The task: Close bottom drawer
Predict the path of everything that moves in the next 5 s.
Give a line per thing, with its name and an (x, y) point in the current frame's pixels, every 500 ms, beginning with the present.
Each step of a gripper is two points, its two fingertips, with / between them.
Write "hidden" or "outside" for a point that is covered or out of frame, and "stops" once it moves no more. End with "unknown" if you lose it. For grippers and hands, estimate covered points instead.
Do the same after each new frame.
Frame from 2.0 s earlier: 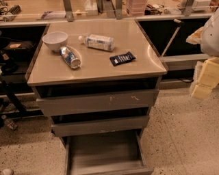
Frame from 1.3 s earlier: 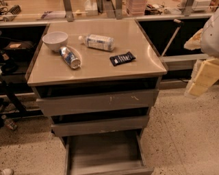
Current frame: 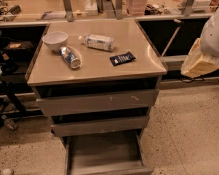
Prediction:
robot gripper with yellow fingers: (181, 70)/(182, 74) (184, 77)/(185, 82) (191, 99)/(191, 104) (192, 135)/(193, 139) (190, 148)/(191, 153) (189, 153)/(189, 157) outside outside outside outside outside

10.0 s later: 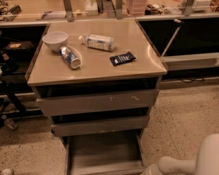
gray wooden drawer: (106, 156) (105, 153) (104, 151) stops
robot gripper with yellow fingers: outside outside outside outside outside outside outside (133, 171)/(134, 173) (131, 167)/(132, 170) stops

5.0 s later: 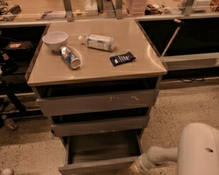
gray wooden drawer: (104, 151) (104, 148) (104, 145) (103, 144) (103, 144) (103, 144) (103, 144) (103, 144) (103, 144) (103, 143) (103, 142)
robot gripper with yellow fingers: (130, 166)/(131, 169) (134, 162)/(130, 171) (137, 159)/(128, 173) (138, 158)/(128, 174) (134, 162)/(128, 174) (130, 165)/(131, 168) (129, 163)/(130, 165) (128, 160)/(129, 162) (126, 157)/(127, 159) (125, 154)/(126, 157) (125, 153)/(126, 156)

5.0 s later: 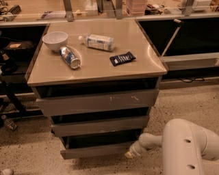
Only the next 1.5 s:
gray wooden drawer: (103, 142) (103, 141) (102, 139) (102, 136)
robot gripper with yellow fingers: (125, 153)/(126, 156) (125, 153)/(126, 156) (129, 149)/(124, 160) (134, 145)/(122, 165)

